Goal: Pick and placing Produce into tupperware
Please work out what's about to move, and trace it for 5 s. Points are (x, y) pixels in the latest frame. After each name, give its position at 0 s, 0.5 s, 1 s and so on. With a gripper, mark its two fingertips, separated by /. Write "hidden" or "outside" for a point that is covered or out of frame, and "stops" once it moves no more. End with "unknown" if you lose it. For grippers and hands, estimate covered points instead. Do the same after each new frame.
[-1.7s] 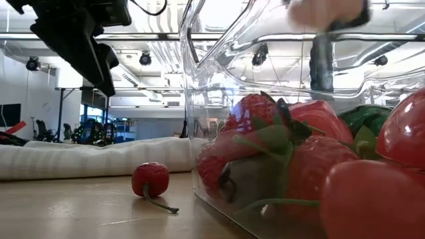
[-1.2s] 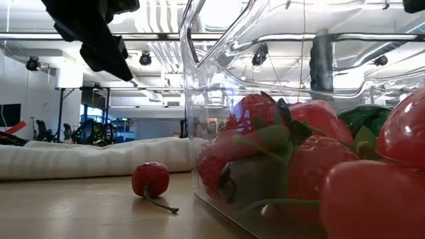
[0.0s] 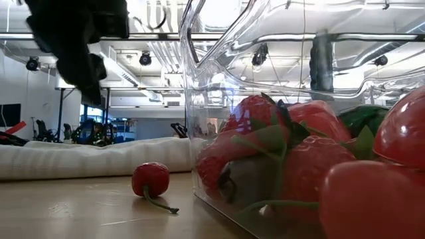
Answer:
red cherry with stem: (151, 181) (151, 181) (151, 181) (151, 181) (151, 181) (151, 181) (151, 181) (150, 181) (149, 182) (147, 146) (143, 8)
robot's left gripper: (102, 100)/(95, 84) (111, 88)/(93, 70) (113, 100)/(101, 80) (135, 116)/(98, 107) (165, 152)/(125, 157) (170, 166)/(130, 175) (161, 172)/(129, 179) (163, 181)/(137, 188) (162, 188)/(135, 197) (157, 179)/(141, 182) (154, 8)/outside
robot's right gripper: outside outside outside/(371, 11) outside/(361, 13) outside/(371, 11) outside/(370, 13) outside/(371, 16) stops

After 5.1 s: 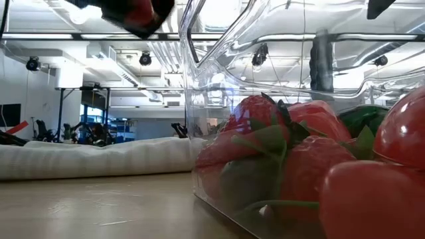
red cherry with stem: (139, 11) hidden (264, 56) hidden hidden hidden hidden hidden hidden hidden hidden
robot's left gripper: (149, 19)/(135, 10) outside (271, 39)/(255, 38) (236, 23)/(222, 25) (188, 86)/(175, 76) (212, 75)/(187, 83) (229, 127)/(201, 143) (231, 131)/(196, 149) (247, 140)/(214, 158) (247, 139)/(215, 156) (243, 138)/(221, 152)
robot's right gripper: outside/(371, 19) outside/(378, 18) outside/(378, 19) outside/(384, 18) (312, 16)/(334, 39) (300, 27)/(322, 46) (300, 28)/(324, 47) stops

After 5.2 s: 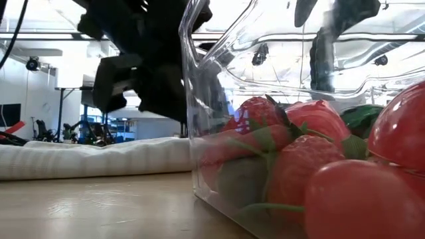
large red strawberry: hidden hidden hidden (340, 69) (343, 72) (346, 76) stops
robot's left gripper: (234, 118)/(218, 130) outside outside outside (163, 63)/(152, 43) (127, 101)/(116, 89) (113, 134)/(100, 130) (111, 143)/(98, 145) stops
robot's right gripper: (301, 29)/(326, 48) (300, 31)/(325, 49) (311, 23)/(334, 45) (318, 8)/(342, 36) (296, 28)/(326, 52) (293, 94)/(320, 107) (265, 137)/(295, 145) (273, 146)/(301, 151) (273, 160)/(305, 166) (278, 162)/(309, 168) (286, 165)/(299, 168)

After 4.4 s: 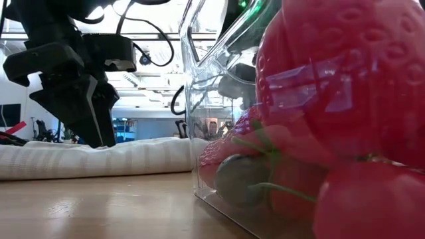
clear plastic container: (308, 122) (308, 122) (308, 122) (308, 122) (308, 122) (308, 122) (309, 122) (309, 122) (318, 122) stops
large red strawberry: (347, 77) (347, 77) (347, 77) (347, 77) (347, 77) (347, 77) (348, 77) (349, 77) (377, 83) stops
robot's left gripper: (112, 145)/(99, 146) (113, 145)/(99, 146) (115, 144)/(102, 144) (116, 143)/(103, 143) (124, 139)/(110, 133) (166, 106)/(150, 92) (219, 99)/(195, 105) (277, 125)/(256, 139) (283, 130)/(263, 142) (279, 136)/(253, 141) (286, 147)/(264, 151)
robot's right gripper: (278, 162)/(310, 168) (284, 164)/(300, 167) (293, 168)/(298, 169) (251, 101)/(254, 102) outside outside/(401, 20) outside outside outside outside outside

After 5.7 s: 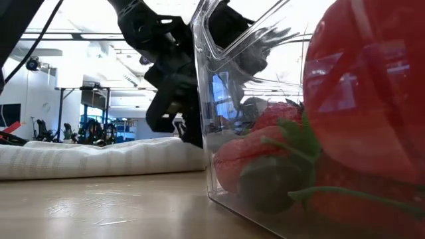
small dark red fruit: hidden hidden hidden (277, 91) (282, 20) hidden hidden hidden hidden hidden hidden
robot's left gripper: (281, 159)/(262, 162) (277, 169)/(261, 173) (283, 154)/(275, 153) (278, 109)/(273, 105) (275, 15)/outside outside (310, 20)/outside outside outside outside (105, 21)/outside
robot's right gripper: outside outside outside outside (358, 7)/(388, 28) outside/(379, 20) outside outside outside outside outside

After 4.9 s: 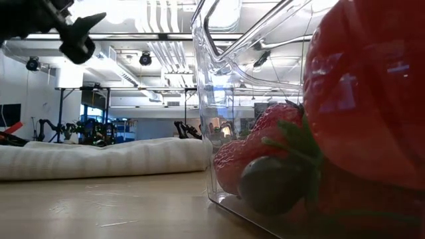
robot's left gripper: (108, 13)/outside (104, 33)/(86, 4) (111, 74)/(103, 50) (111, 88)/(105, 66) (111, 97)/(106, 76) (110, 101)/(106, 81) stops
robot's right gripper: outside outside/(352, 13) (343, 25)/(331, 49) (334, 54)/(327, 75) stops

